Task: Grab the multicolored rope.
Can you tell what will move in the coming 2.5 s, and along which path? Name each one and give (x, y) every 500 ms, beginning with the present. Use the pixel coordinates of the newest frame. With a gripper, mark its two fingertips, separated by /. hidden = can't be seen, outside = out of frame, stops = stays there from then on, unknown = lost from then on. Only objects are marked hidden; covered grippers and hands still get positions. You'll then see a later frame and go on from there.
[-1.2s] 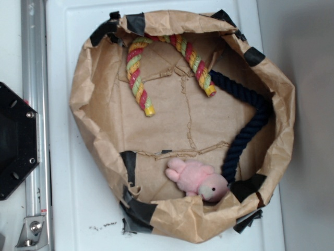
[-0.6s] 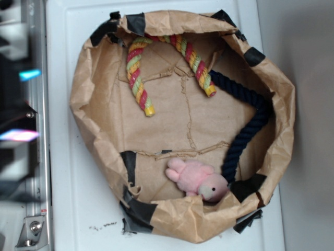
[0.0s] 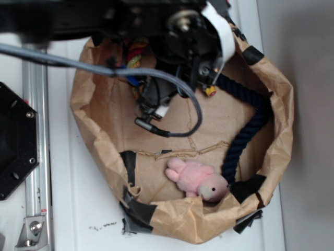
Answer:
robot's right gripper: (194, 59)/(166, 109) (199, 80)/(170, 122) (212, 48)/(187, 91) (212, 43)/(190, 83) (201, 58)/(191, 79) (193, 58)/(187, 78)

